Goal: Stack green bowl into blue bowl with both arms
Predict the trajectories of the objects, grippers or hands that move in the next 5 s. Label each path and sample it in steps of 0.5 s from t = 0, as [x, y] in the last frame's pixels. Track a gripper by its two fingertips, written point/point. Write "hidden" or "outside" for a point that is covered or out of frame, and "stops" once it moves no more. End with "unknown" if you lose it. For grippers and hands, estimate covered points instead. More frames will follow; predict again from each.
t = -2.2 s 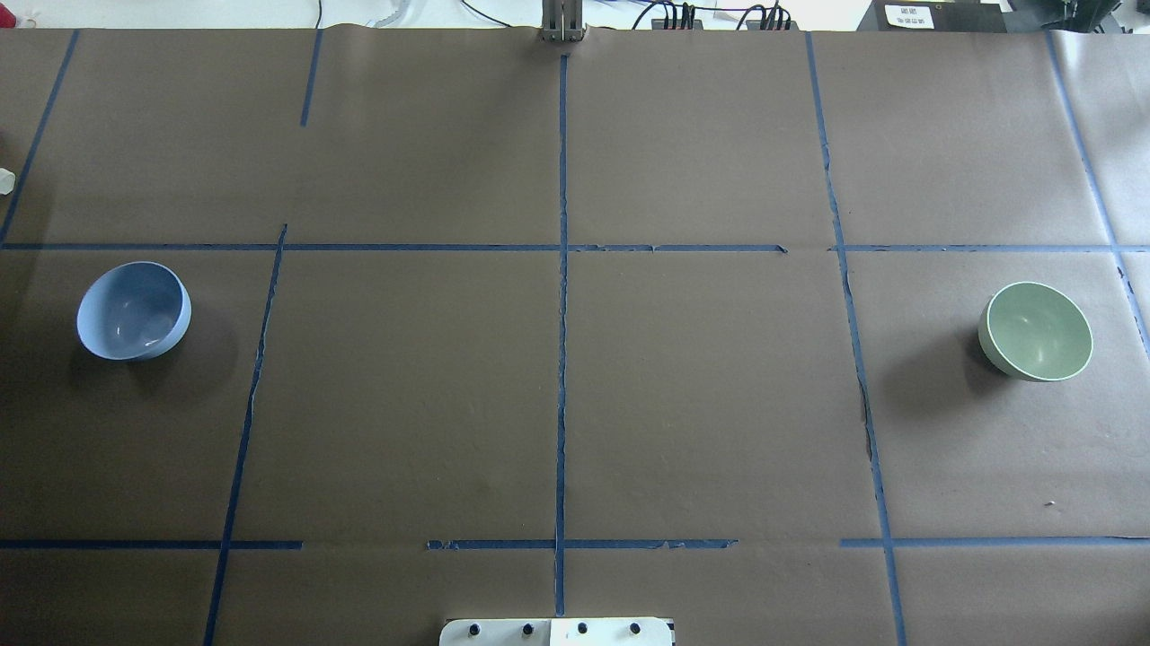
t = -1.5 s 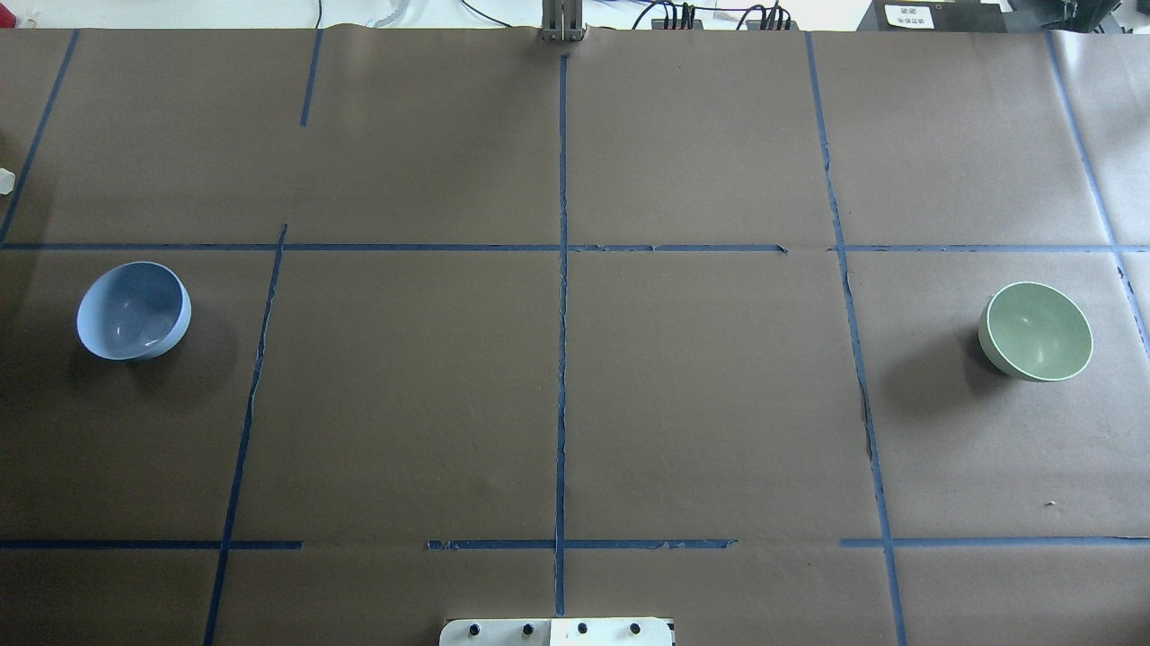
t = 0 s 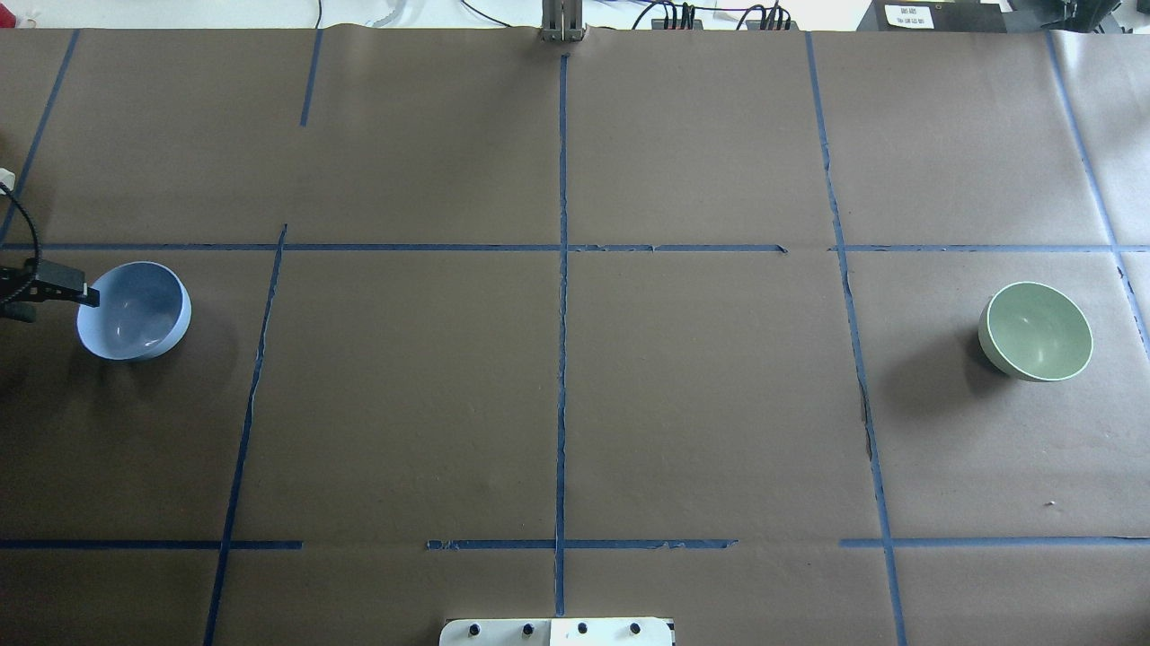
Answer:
blue bowl: [133, 310] [137, 316] [145, 313] [201, 257] [424, 285] [558, 315] [566, 326] stops
robot's left gripper: [44, 317]/[102, 304] [86, 335]/[133, 326] [114, 338]/[118, 337] [197, 265]/[200, 263] [430, 308]/[433, 307] [523, 348]/[526, 347] [524, 352]/[529, 350] [478, 321]/[529, 296] [389, 282]/[458, 244] [298, 279]/[377, 245] [281, 284]/[361, 251]
robot's right gripper: outside outside outside outside outside outside outside outside [1148, 283]/outside [1082, 315]/[1139, 321] [1046, 333]/[1101, 337]

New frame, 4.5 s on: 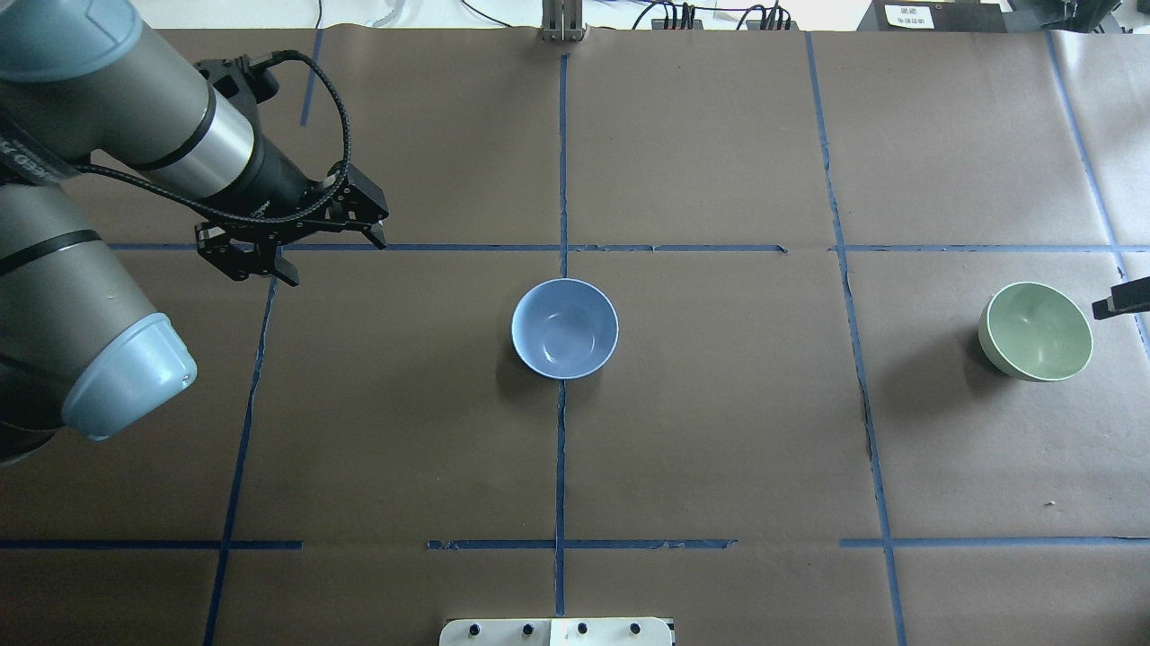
green bowl: [1035, 332] [1035, 332] [1027, 324] [1017, 315] [945, 273] [812, 236] [610, 284] [572, 305] [567, 324] stops
robot's left gripper: [299, 278]/[378, 245] [281, 284]/[361, 251] [274, 286]/[353, 252] [243, 293]/[323, 265] [125, 288]/[209, 276] outside/[78, 283] outside/[58, 284] outside/[56, 285] outside/[54, 285] outside/[54, 284] outside/[67, 259]
robot's right gripper: [1083, 315]/[1140, 320] [1047, 333]/[1102, 337] [1034, 328]/[1067, 333] [1037, 321]/[1039, 322] [970, 267]/[972, 268] [781, 245]/[784, 246] [641, 306]/[644, 307] [594, 315]/[597, 316] [580, 303]/[602, 310] [595, 275]/[657, 297] [706, 222]/[777, 237]

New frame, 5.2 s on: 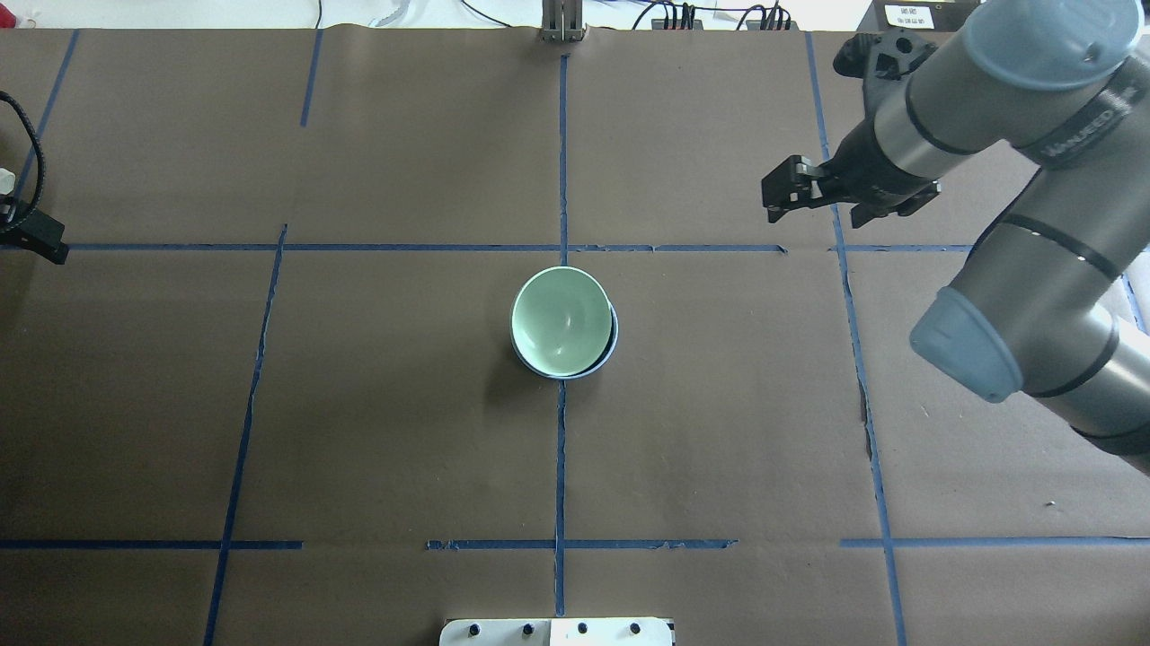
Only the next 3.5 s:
robot's left gripper: outside/[63, 256] outside outside outside outside outside stops
robot's right gripper: [770, 216]/[845, 221] [984, 204]/[1056, 188] outside outside outside outside stops

